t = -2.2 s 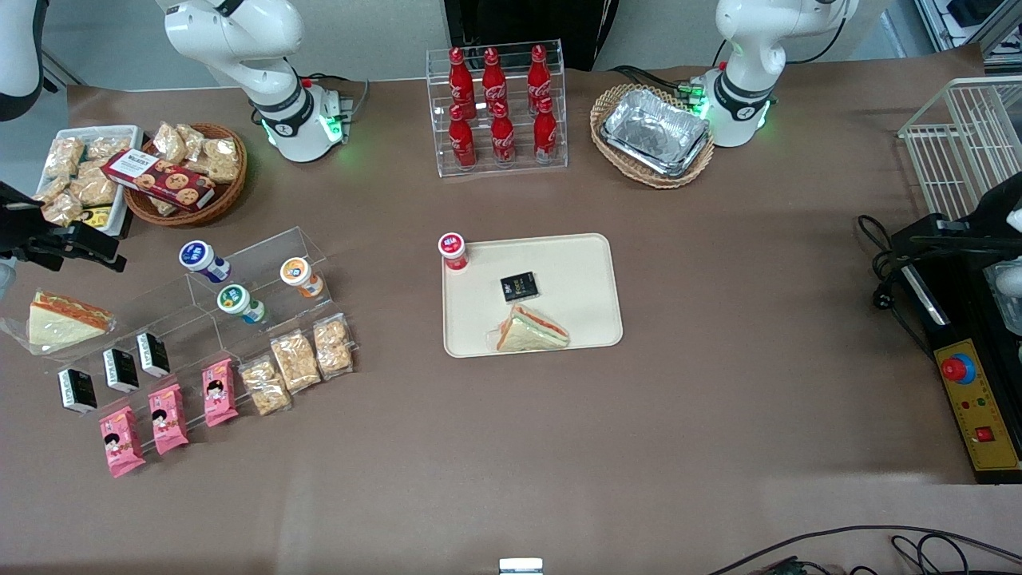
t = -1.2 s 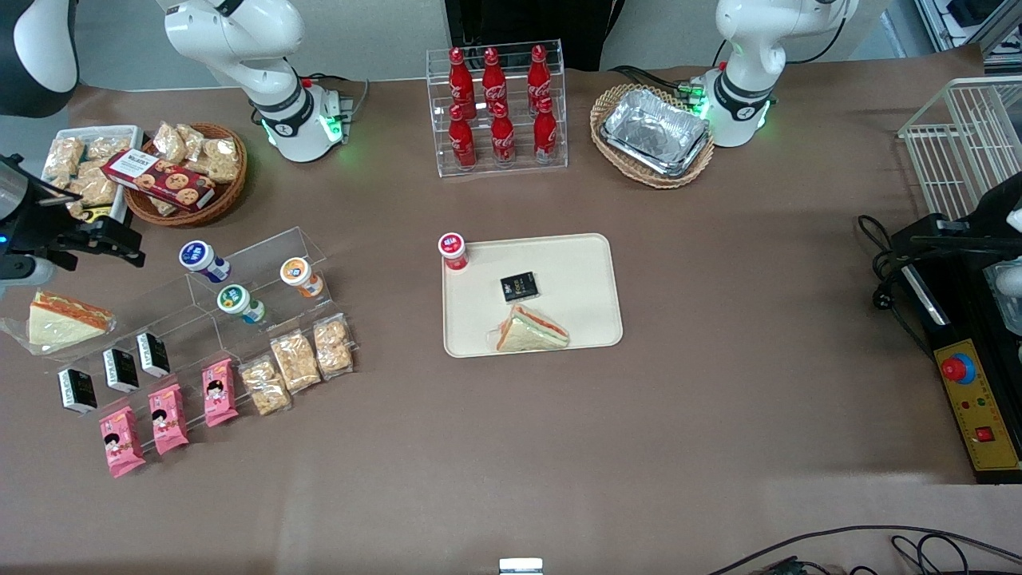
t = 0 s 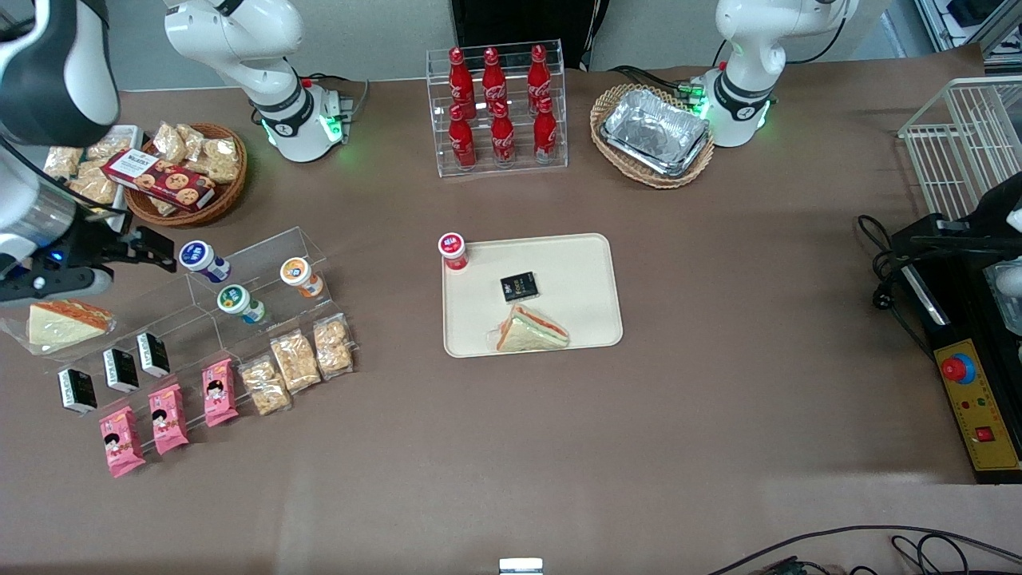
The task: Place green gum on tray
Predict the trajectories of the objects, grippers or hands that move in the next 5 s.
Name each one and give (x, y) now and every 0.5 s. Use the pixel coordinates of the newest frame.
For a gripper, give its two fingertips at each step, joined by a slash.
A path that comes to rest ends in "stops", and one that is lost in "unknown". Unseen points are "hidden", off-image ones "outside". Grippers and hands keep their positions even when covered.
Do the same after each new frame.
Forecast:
green gum bottle: (241, 303) (241, 303) (241, 303) (241, 303) (241, 303) (241, 303) (237, 305) (204, 276) (170, 236) (314, 207) (376, 225)
gripper: (115, 277)/(173, 267) (146, 300)/(199, 291) (179, 309)/(226, 301) (201, 312)/(245, 305) (210, 312)/(253, 305) (222, 311)/(255, 305) (225, 311)/(252, 307) (167, 283)/(198, 276) (140, 241)/(176, 233) (298, 202)/(333, 199) (420, 222)/(451, 220)

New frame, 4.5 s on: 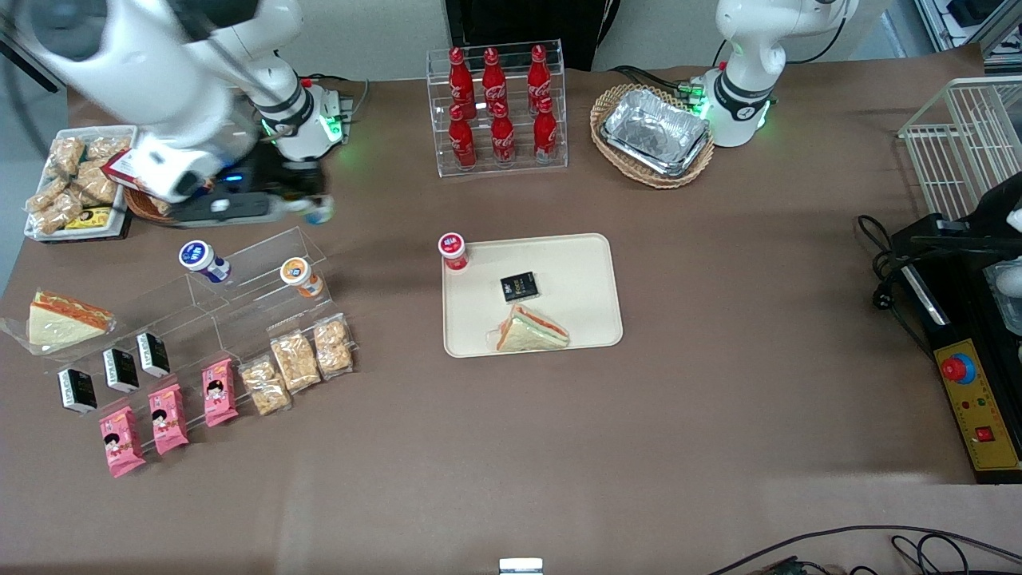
green gum bottle: (310, 206) (372, 224) (433, 242) (482, 257) (480, 262) (479, 267) stops
gripper: (287, 203)/(322, 200) (415, 220)/(446, 218) (461, 247)/(488, 247) (467, 260)/(493, 259) (466, 272)/(491, 270) (465, 273)/(492, 271) (457, 272)/(497, 270) (457, 275)/(498, 272) (359, 296)/(409, 296) (203, 303)/(266, 298) (129, 291)/(194, 281)

